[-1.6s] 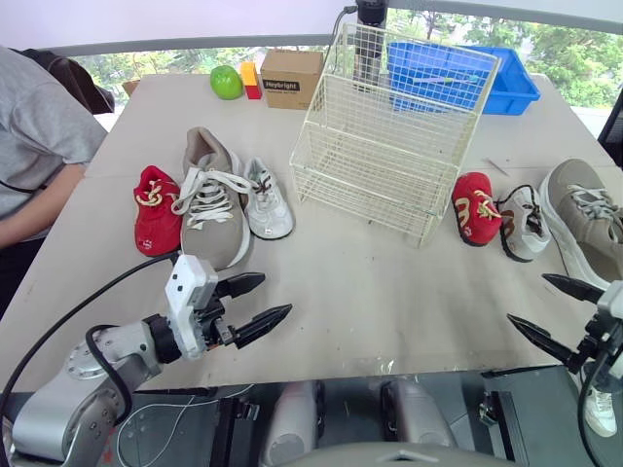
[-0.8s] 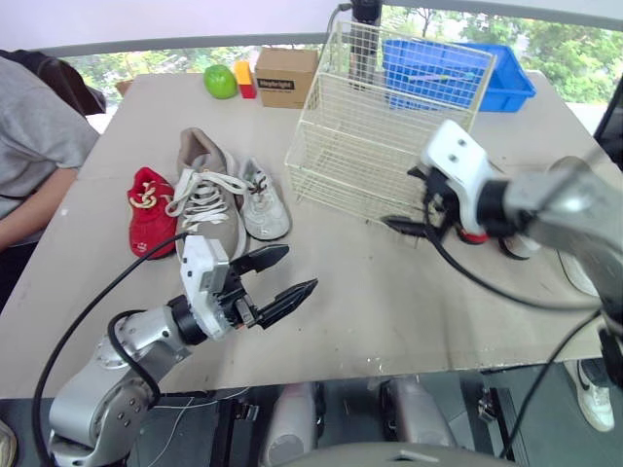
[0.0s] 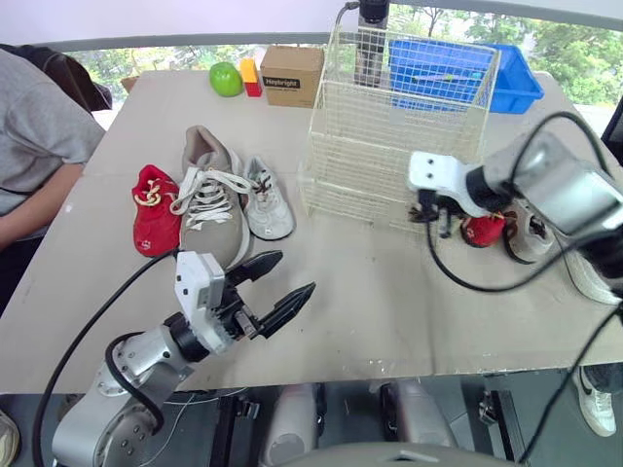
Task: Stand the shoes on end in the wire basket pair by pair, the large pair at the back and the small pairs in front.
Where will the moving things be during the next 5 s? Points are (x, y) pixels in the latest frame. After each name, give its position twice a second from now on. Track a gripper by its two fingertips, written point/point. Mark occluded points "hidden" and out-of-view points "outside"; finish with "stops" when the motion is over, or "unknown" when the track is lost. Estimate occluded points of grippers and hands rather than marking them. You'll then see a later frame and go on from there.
cream wire basket: (397, 130) (396, 137) (394, 143) (393, 148) stops
left gripper: (282, 253)/(315, 284) (294, 251)/(324, 285) (305, 248)/(333, 286) (319, 245)/(344, 286) (342, 240)/(366, 283) (357, 239)/(380, 284) (362, 243)/(383, 289) (372, 244)/(390, 298) (383, 233)/(399, 291) (384, 228)/(399, 284) (384, 227)/(400, 281)
right gripper: (411, 206)/(409, 217) (415, 190)/(410, 221) (419, 174)/(410, 225) (422, 161)/(411, 229) outside outside outside outside outside outside outside

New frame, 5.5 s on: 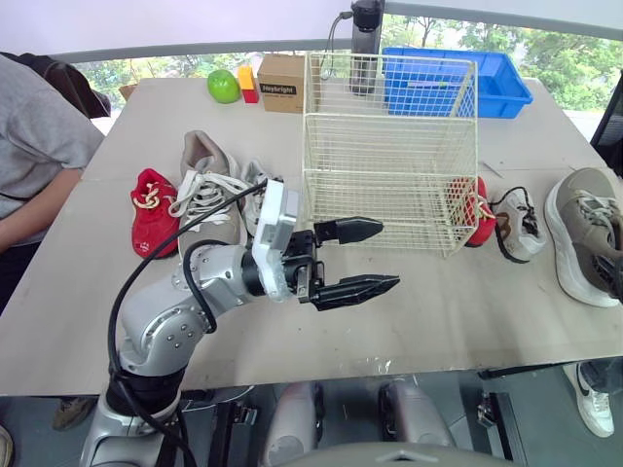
cream wire basket: (390, 151) (397, 152) (390, 151) (391, 147) (394, 142) stops
large grey sneaker: (588, 234) (593, 235) hidden hidden (391, 173) (388, 176) (384, 180) (385, 165) (389, 101) (407, 69) (414, 71)
small white shoe with dark laces: (519, 226) (527, 228) (522, 225) (524, 223) (528, 222) stops
left gripper: (384, 226)/(400, 278) (393, 218)/(409, 269) (387, 131)/(414, 148) (374, 119)/(392, 142) (360, 131)/(365, 171) (360, 133)/(358, 175) (363, 132)/(357, 173) (352, 139)/(353, 157) (355, 81)/(360, 88) (375, 56)/(382, 62) (381, 67)/(389, 73)
right gripper: (605, 255)/(594, 259) (620, 253)/(617, 260) outside outside (442, 114)/(445, 136) (437, 119)/(441, 141) (431, 126)/(436, 148) (487, 49)/(468, 87) (532, 31)/(499, 57) (494, 73)/(445, 81) (442, 82)/(411, 87)

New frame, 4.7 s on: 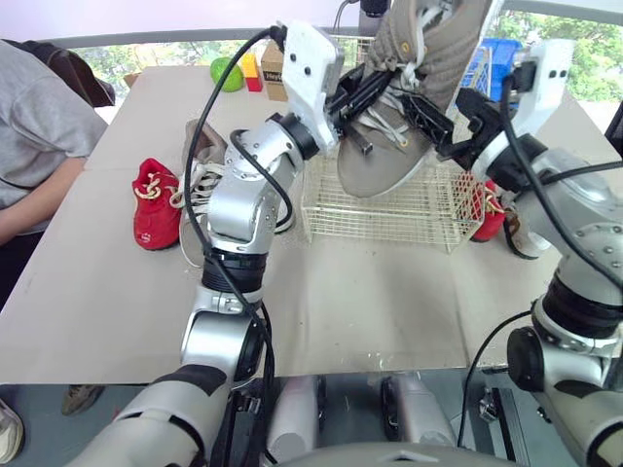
cream wire basket: (396, 141) (395, 140) (395, 140) (395, 140) (398, 148) (404, 154) stops
large grey sneaker: (418, 73) (412, 70) (431, 20) (462, 14) (459, 53) (435, 78) (414, 78) (416, 78) (433, 78) (459, 74) (450, 82)
left gripper: (384, 66)/(392, 73) (380, 67)/(387, 73) (306, 79)/(340, 81) (314, 145)/(347, 167) (302, 179)/(331, 209) (288, 185)/(315, 213) (285, 182)/(313, 207) (286, 184)/(314, 207) stops
right gripper: (461, 92)/(403, 96) (428, 75)/(417, 81) (469, 12)/(459, 13) (491, 0)/(483, 0) (483, 47)/(475, 52) (490, 75)/(465, 93) (474, 70)/(430, 97) (455, 63)/(421, 86) (457, 56)/(446, 72) (485, 49)/(476, 59) (478, 60)/(469, 70)

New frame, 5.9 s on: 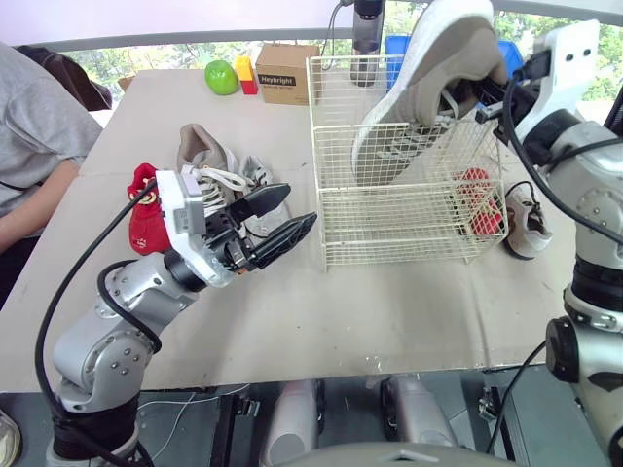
cream wire basket: (408, 160) (410, 159) (414, 155) (415, 155) (415, 155) (415, 156) (415, 156) (415, 156) (416, 156) (417, 156) (422, 156)
large grey sneaker: (435, 94) (439, 82) (447, 76) (450, 79) (452, 84) (454, 89) (455, 89) (456, 89) (457, 89) (458, 89) (463, 90)
large grey sneaker: (208, 197) (211, 196) (213, 196) (214, 196) (214, 196) (215, 196) (214, 196) (214, 196) (211, 184) (206, 166) (228, 123)
left gripper: (290, 187)/(316, 214) (287, 185)/(315, 212) (286, 185)/(314, 211) (253, 195)/(284, 213) (211, 208)/(246, 216) (169, 221)/(208, 218) (172, 203)/(200, 201) (187, 177)/(199, 179) (190, 161)/(195, 165) (185, 152)/(190, 157) (203, 116)/(208, 120)
right gripper: (465, 80)/(458, 90) (476, 53)/(468, 63) (483, 54)/(476, 63) (456, 90)/(446, 116) (419, 134)/(407, 180) (383, 179)/(368, 245) (378, 196)/(363, 266) (381, 205)/(366, 276) (386, 207)/(369, 276) (392, 203)/(372, 270) (409, 194)/(383, 257)

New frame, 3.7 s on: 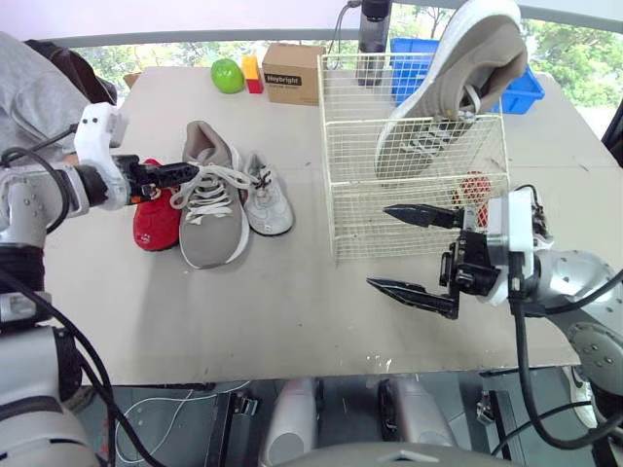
cream wire basket: (415, 156) (416, 156) (418, 156) (427, 156) (428, 156) (424, 156) (413, 156) (395, 150) stops
large grey sneaker: (457, 89) (458, 89) (459, 89) (469, 90) (469, 90) (463, 90) (455, 93) (444, 93) (444, 91) (449, 91) (449, 89)
large grey sneaker: (213, 196) (209, 177) (204, 158) (278, 66) (368, 18) (392, 47) (379, 76) (360, 79) (358, 76) (363, 76) (363, 75)
small white shoe with dark laces: (530, 223) (531, 224) (532, 224) (542, 228) (540, 229) (534, 229) (529, 227) stops
left gripper: (193, 166)/(199, 170) (188, 157)/(193, 162) (183, 149)/(188, 153) (246, 58)/(253, 60) (342, 3)/(350, 7) (366, 38)/(377, 48) (331, 75)/(355, 94) (288, 85)/(325, 109) (281, 94)/(322, 104) (318, 183)/(345, 211) (346, 211)/(367, 251)
right gripper: (383, 209)/(367, 280) (388, 205)/(370, 274) (394, 201)/(373, 267) (435, 184)/(402, 241) (513, 167)/(467, 215) (576, 162)/(531, 212) (592, 162)/(552, 214) (565, 159)/(524, 208) (543, 154)/(504, 204) (546, 180)/(500, 211) (540, 214)/(507, 234)

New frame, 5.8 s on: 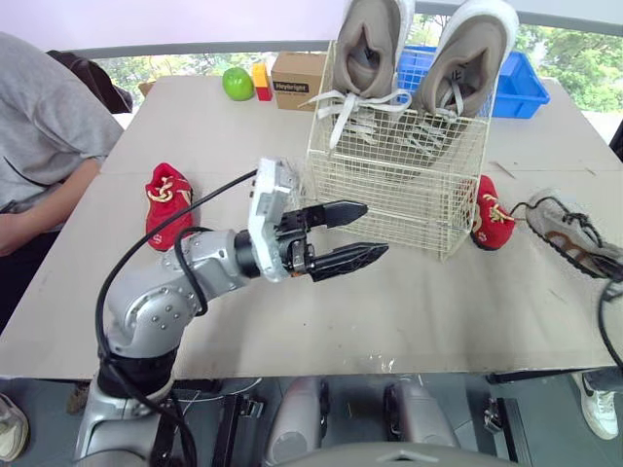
large grey sneaker: (455, 90) (451, 83) (461, 75) (455, 78) (455, 79) (454, 80) (453, 80) (453, 80) (450, 83) (456, 84) (462, 85)
large grey sneaker: (368, 75) (362, 70) (364, 63) (364, 65) (364, 66) (364, 68) (364, 68) (363, 68) (363, 71) (369, 72) (376, 72)
small white shoe with dark laces: (576, 234) (415, 294) (361, 278) (358, 262) (360, 151) (375, 121) (406, 132) (440, 145) (442, 153) (438, 159) (440, 166)
left gripper: (368, 208)/(388, 246) (397, 211)/(396, 245) (371, 249)/(364, 269) (358, 260)/(357, 269) (362, 161)/(364, 167) (374, 134)/(377, 140) (353, 159)/(365, 174) (324, 190)/(346, 217) (312, 212)/(337, 245) (275, 215)/(302, 233) (238, 217)/(268, 218)
right gripper: (605, 251)/(592, 259) (458, 279)/(478, 302) (406, 255)/(423, 273) (401, 230)/(419, 254) (421, 162)/(407, 201) (408, 132)/(392, 145) (428, 140)/(416, 147) (457, 155)/(449, 164) (466, 152)/(448, 165) (478, 167)/(442, 197) (492, 192)/(449, 233)

